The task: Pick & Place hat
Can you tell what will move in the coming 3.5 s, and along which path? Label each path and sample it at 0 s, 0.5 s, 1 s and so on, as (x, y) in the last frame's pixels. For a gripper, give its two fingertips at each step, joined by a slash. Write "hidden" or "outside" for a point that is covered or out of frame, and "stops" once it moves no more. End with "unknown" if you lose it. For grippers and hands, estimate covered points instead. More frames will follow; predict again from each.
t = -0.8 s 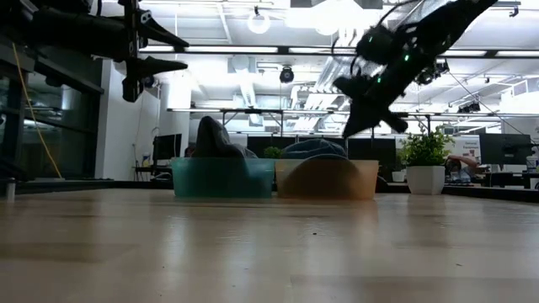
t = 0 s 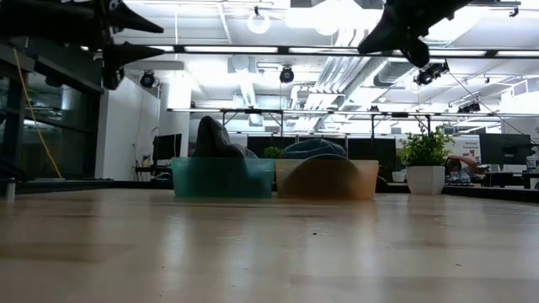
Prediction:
robot's left gripper: (167, 52)/(166, 33) (140, 53)/(138, 35) (145, 65)/(142, 47) (149, 69)/(147, 52) (149, 81)/(149, 65) (149, 88)/(150, 72) stops
robot's right gripper: (357, 52)/(357, 52) (366, 47)/(366, 47) (381, 41)/(381, 41) (401, 41)/(401, 41) (415, 49)/(415, 49) (416, 63)/(416, 63) (414, 76)/(414, 76) (414, 78)/(414, 78)

